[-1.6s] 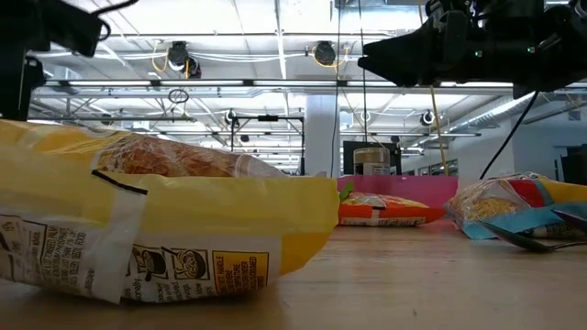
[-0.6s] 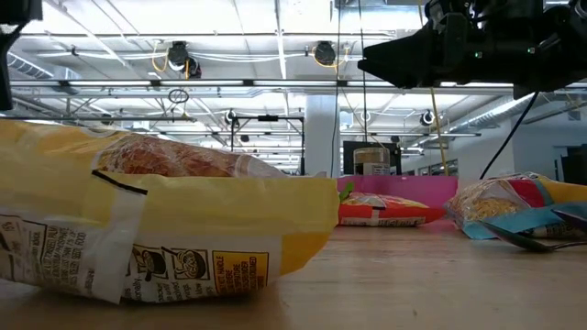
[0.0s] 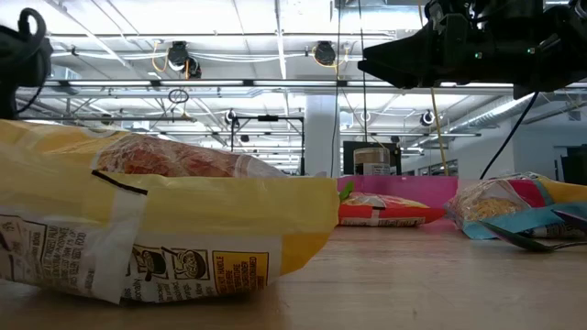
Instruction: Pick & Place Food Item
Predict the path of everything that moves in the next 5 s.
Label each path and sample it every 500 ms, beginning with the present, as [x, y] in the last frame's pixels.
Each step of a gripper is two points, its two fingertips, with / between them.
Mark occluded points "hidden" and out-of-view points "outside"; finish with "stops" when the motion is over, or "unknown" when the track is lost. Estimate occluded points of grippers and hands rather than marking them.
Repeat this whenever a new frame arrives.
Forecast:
robot's left gripper: [17, 138]/outside [23, 139]/[1, 180] [51, 158]/[7, 199] [46, 183]/[1, 224] [40, 193]/[20, 214] [33, 200]/[32, 201] [19, 198]/[11, 205] [40, 187]/[15, 211] [43, 192]/[21, 217] [27, 205]/[24, 210] [8, 173]/[7, 173]

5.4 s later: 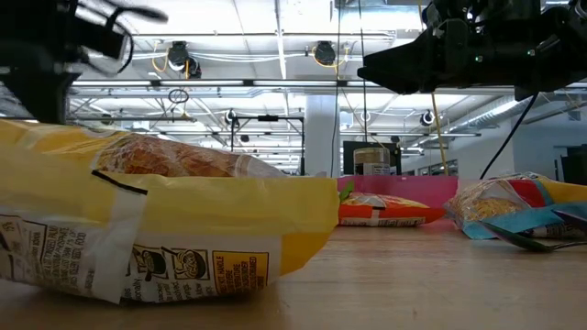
teal spoon: hidden [160, 108] [230, 100] [269, 85] [278, 71] [279, 72] [279, 72] [279, 74] [280, 88] [283, 102] [285, 95]
robot's left gripper: [57, 129]/[57, 130] [139, 106]/[139, 106] [211, 96]/[210, 96] [238, 72]/[238, 72] [239, 67]/[238, 66] [239, 68]/[238, 67] [238, 70]/[238, 69] [246, 71]/[244, 67] [255, 86]/[249, 76] [223, 32]/[220, 22] [180, 19]/[175, 6]
robot's right gripper: [362, 67]/[357, 78] [362, 52]/[358, 64] [365, 62]/[357, 74] [361, 76]/[344, 85] [334, 84]/[319, 93] [330, 84]/[321, 90] [327, 88]/[325, 89] [326, 90]/[325, 90] [323, 100]/[323, 100] [323, 118]/[323, 118] [321, 105]/[321, 105]

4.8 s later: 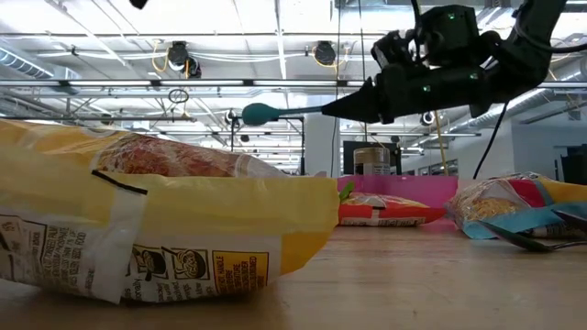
teal spoon: [286, 112] [284, 71] [279, 43] [258, 38] [236, 35] [236, 33] [235, 49] [234, 58] [233, 65] [227, 75] [204, 93]
robot's left gripper: outside [191, 51]/[187, 41] [180, 59]/[176, 47] [186, 55]/[180, 41] [197, 51]/[190, 36] [215, 45]/[207, 31] [214, 39]/[207, 27] [210, 35]/[209, 32] [214, 51]/[213, 50] [211, 70]/[211, 69] [198, 82]/[198, 81]
robot's right gripper: [322, 113]/[322, 113] [320, 85]/[320, 85] [322, 55]/[322, 55] [288, 61]/[288, 61] [279, 66]/[279, 66] [279, 69]/[279, 69] [278, 77]/[278, 78] [278, 79]/[277, 80] [279, 81]/[275, 92] [290, 68]/[286, 82] [313, 73]/[309, 85]

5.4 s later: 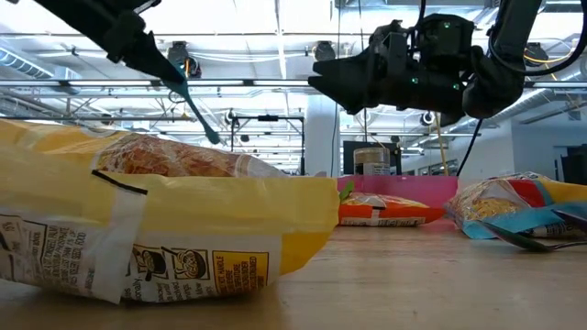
teal spoon: [186, 98] [186, 140] [200, 163] hidden hidden hidden hidden hidden hidden hidden hidden
robot's left gripper: [187, 82]/[187, 82] [187, 131]/[187, 131] [204, 159]/[204, 160] [205, 163]/[205, 164] [204, 166]/[204, 167] [205, 165]/[206, 167] [212, 158]/[215, 160] [219, 85]/[225, 80] [172, 49]/[168, 30] [168, 86]/[160, 66] [153, 157]/[151, 153]
robot's right gripper: [313, 76]/[309, 88] [313, 79]/[308, 90] [312, 82]/[308, 92] [312, 84]/[308, 94] [312, 84]/[308, 94] [312, 84]/[308, 94] [312, 88]/[308, 97] [312, 90]/[308, 99] stops

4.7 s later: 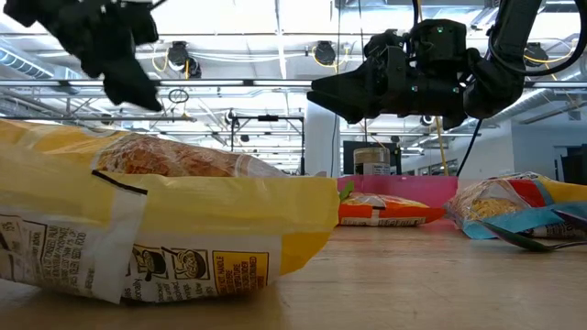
robot's left gripper: [164, 120]/[159, 106] [154, 158]/[153, 157] [157, 165]/[155, 170] [156, 187]/[152, 196] [158, 200]/[154, 208] [154, 208]/[148, 215] [157, 208]/[154, 211] [161, 208]/[159, 211] [153, 220]/[149, 226] [162, 217]/[159, 222] [163, 217]/[160, 221]

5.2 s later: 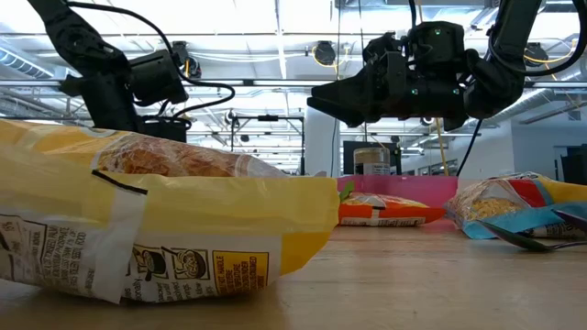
spice jar with white cap: hidden hidden hidden [250, 110] [252, 110] [254, 109] [260, 99] [259, 99] [259, 98] [258, 97] [249, 92]
robot's left gripper: [162, 217]/[159, 222] [157, 199]/[154, 201] [187, 162]/[184, 156] [219, 138]/[225, 121] [225, 131]/[234, 110] [232, 129]/[241, 106] [238, 120]/[244, 95] [236, 123]/[242, 98] [235, 123]/[241, 99] [242, 111]/[244, 73] [219, 43]/[217, 18]
robot's right gripper: [312, 99]/[308, 107] [312, 99]/[308, 107] [298, 90]/[294, 92] [262, 86]/[264, 56] [271, 108]/[267, 74] [273, 113]/[269, 81] [276, 119]/[273, 89] [276, 117]/[273, 94] [276, 119]/[273, 101] [273, 114]/[273, 99] [263, 102]/[264, 98]

